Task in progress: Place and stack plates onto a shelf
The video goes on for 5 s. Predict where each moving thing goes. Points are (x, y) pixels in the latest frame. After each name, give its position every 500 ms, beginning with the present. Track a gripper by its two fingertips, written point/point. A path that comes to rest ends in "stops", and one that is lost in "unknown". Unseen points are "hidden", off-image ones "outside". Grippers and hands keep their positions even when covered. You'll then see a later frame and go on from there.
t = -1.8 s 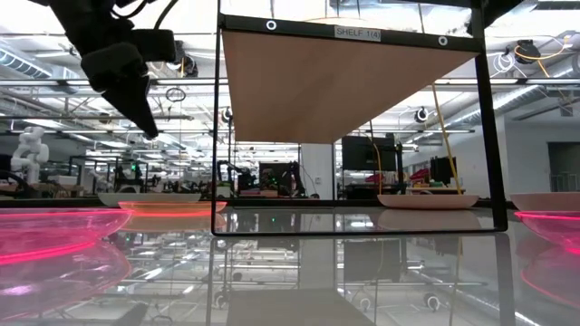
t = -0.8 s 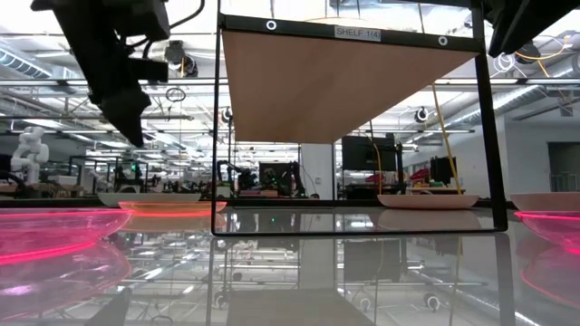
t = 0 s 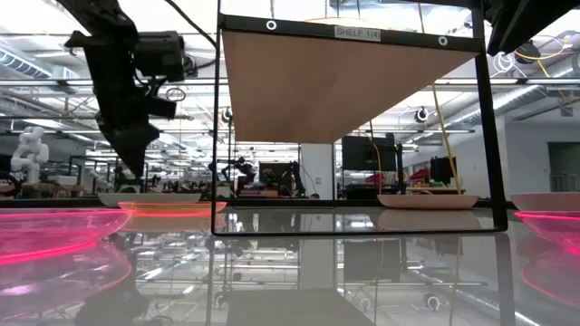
grey plate: (150, 199) (150, 199) (150, 199) (149, 193) (148, 182) (150, 167) (164, 122) (192, 79) hidden hidden hidden
robot's left gripper: (133, 168)/(139, 176) (132, 181)/(137, 191) (136, 190)/(139, 201) (144, 195)/(144, 198) (145, 196)/(145, 196) (149, 166)/(149, 166) (156, 116)/(156, 116) (174, 63)/(174, 63) (207, 41)/(207, 41) (257, 54)/(257, 54) (266, 80)/(266, 81)
robot's right gripper: (506, 48)/(494, 53) (506, 49)/(492, 53) (500, 48)/(487, 52) (500, 48)/(487, 52) (500, 48)/(487, 52) (500, 49)/(486, 52) (500, 49)/(486, 52) (499, 47)/(484, 50) stops

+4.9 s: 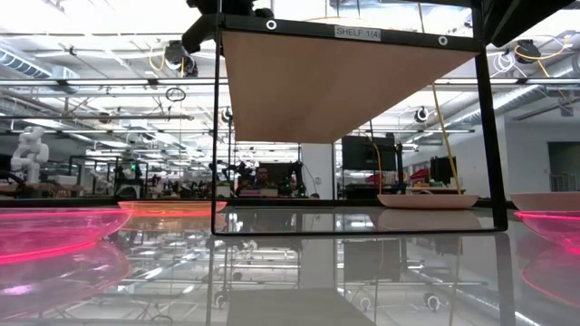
translucent pink plate: (560, 229) (560, 229) (560, 229) (560, 229) (560, 229) (560, 229) (560, 229) (560, 229) (560, 229) (557, 225) (555, 192)
robot's left gripper: (266, 78)/(265, 78) (267, 79)/(264, 80) (265, 59)/(261, 60) (228, 7)/outside outside (201, 5)/outside (201, 9)/(193, 4) stops
robot's right gripper: (497, 43)/(483, 47) (497, 43)/(483, 47) (499, 36)/(487, 43) outside outside outside outside outside outside outside outside

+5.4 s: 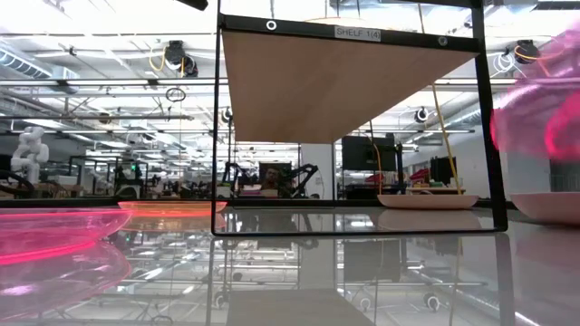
translucent pink plate: (549, 107) hidden hidden hidden hidden (314, 2) (314, 9) (328, 16) (333, 22) (332, 28) (332, 33)
robot's left gripper: (204, 8)/(196, 3) (203, 9)/(195, 4) (203, 10)/(195, 4) (201, 9)/(193, 3) outside (167, 46)/(156, 43) (164, 51)/(153, 48) (166, 49)/(155, 45) stops
robot's right gripper: outside outside outside outside outside outside outside (399, 25)/(399, 25) (395, 28)/(395, 28) outside outside

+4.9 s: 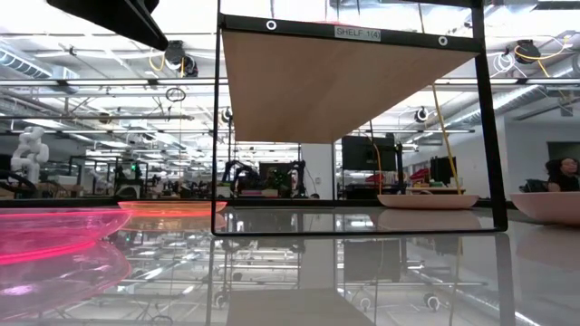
robot's left gripper: (166, 48)/(155, 43) (162, 51)/(151, 46) (162, 51)/(151, 46) (157, 51)/(144, 44) (145, 50)/(130, 41) (115, 45)/(92, 32) (104, 41)/(79, 26) (96, 37)/(70, 19) (73, 45)/(42, 27) (52, 74)/(13, 57) (74, 136)/(23, 123)
robot's right gripper: outside outside outside/(491, 2) outside/(521, 9) outside outside/(519, 2) outside/(561, 29) outside outside outside outside

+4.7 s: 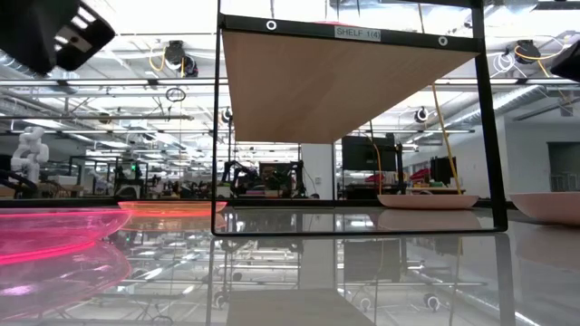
translucent pink plate: (47, 233) (47, 233) (47, 233) (46, 233) (44, 233) (44, 233) (47, 189) (59, 96) hidden hidden hidden
robot's left gripper: (43, 72)/outside (72, 157)/(41, 148) (42, 181)/(12, 172) (21, 196)/outside (12, 230)/outside outside outside (47, 110)/(46, 109) (154, 4)/(154, 4) (213, 7)/(213, 6) (249, 4)/(249, 4)

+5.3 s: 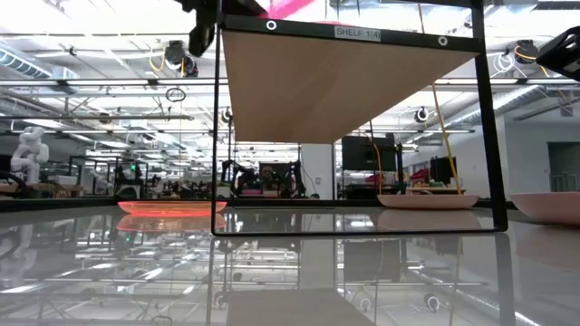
translucent pink plate: (274, 9) (315, 22) (320, 24) (325, 30) (329, 30) stops
robot's left gripper: (266, 17)/(266, 16) (272, 46)/(273, 44) (269, 49)/(269, 46) (267, 55)/(270, 45) (259, 37)/(262, 22) (222, 23)/(221, 7) (214, 14)/outside (212, 16)/(210, 0) (212, 17)/(209, 1) (212, 17)/(209, 1) (215, 12)/outside

